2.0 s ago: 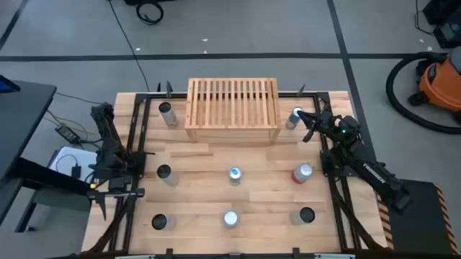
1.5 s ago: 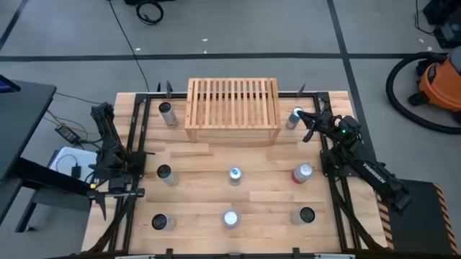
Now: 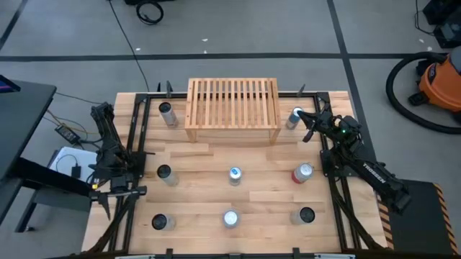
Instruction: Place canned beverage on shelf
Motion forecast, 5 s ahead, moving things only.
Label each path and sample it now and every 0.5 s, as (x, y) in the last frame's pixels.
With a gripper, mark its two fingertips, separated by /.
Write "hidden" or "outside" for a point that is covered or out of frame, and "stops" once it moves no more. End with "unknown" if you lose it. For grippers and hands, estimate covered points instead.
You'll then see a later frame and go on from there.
robot's left gripper: (132, 217)/(111, 221) (136, 216)/(115, 221) (163, 188)/(150, 203) stops

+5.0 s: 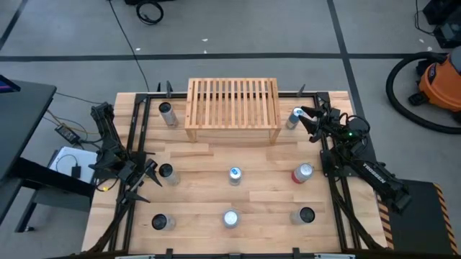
blue and silver slim can: (294, 118) (294, 118) (294, 118) (294, 118) (294, 118) (294, 118) (294, 118) (294, 118) (295, 116) (300, 100) (292, 84)
robot's left gripper: (162, 187)/(151, 203) (162, 187)/(151, 203) (161, 184)/(148, 200) (159, 177)/(147, 194) (160, 178)/(148, 195) stops
robot's right gripper: (299, 114)/(301, 107) (301, 120)/(303, 107) (303, 106)/(309, 97) (300, 104)/(308, 95) (296, 108)/(306, 102) (293, 113)/(304, 107) (292, 114)/(303, 108) (292, 116)/(300, 111) (293, 116)/(301, 110) (299, 98)/(308, 93) (291, 80)/(300, 75)

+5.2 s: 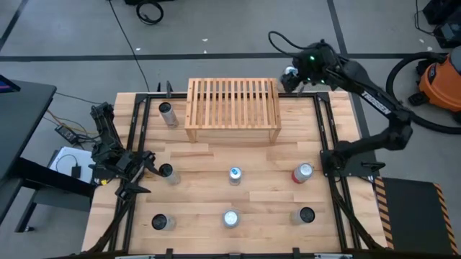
blue and silver slim can: (287, 78) (278, 79) (272, 81) (265, 83) stops
robot's right gripper: (283, 76)/(292, 70) (264, 73)/(273, 67) (263, 78)/(272, 71) (262, 80)/(271, 73) (260, 81)/(270, 74) (260, 81)/(269, 74) (259, 80)/(268, 72) (257, 82)/(267, 73) (259, 76)/(270, 67) (263, 69)/(272, 59) (276, 65)/(283, 53)

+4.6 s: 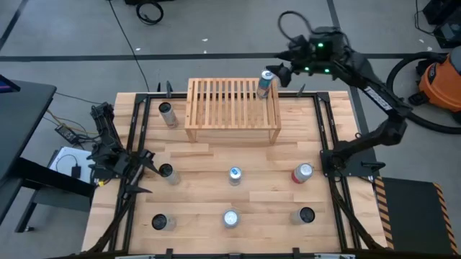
robot's left gripper: (161, 175)/(152, 193) (158, 175)/(148, 193) (156, 175)/(144, 192) (161, 153)/(157, 170) (165, 149)/(165, 167) (172, 146)/(177, 163) (177, 148)/(186, 163) (169, 140)/(179, 154) (158, 117)/(171, 128) (173, 133)/(181, 149) (179, 150)/(183, 167)
robot's right gripper: (266, 67)/(274, 57) (276, 68)/(282, 55) (270, 75)/(274, 62) (274, 77)/(277, 64) (274, 81)/(277, 68) (275, 84)/(278, 72) (275, 89)/(278, 76) (275, 92)/(277, 78) (275, 91)/(277, 78) (274, 97)/(276, 83) (274, 97)/(276, 83)

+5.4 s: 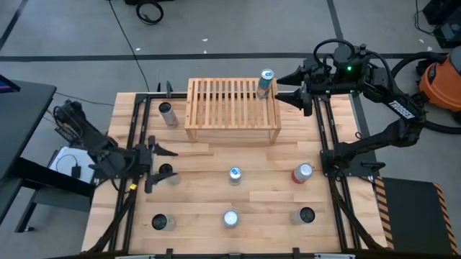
grey can with black lid: (169, 174) (169, 174) (169, 174) (169, 174) (169, 174) (169, 174) (181, 163) (192, 132) (196, 118) (199, 108) (200, 103)
robot's left gripper: (178, 154)/(178, 173) (165, 151)/(164, 167) (168, 156)/(170, 171) (169, 162)/(172, 177) (170, 166)/(173, 181) (172, 167)/(173, 179) (184, 159)/(182, 172) (192, 122)/(192, 136) (203, 97)/(205, 110) (202, 94)/(205, 107) (201, 93)/(204, 105)

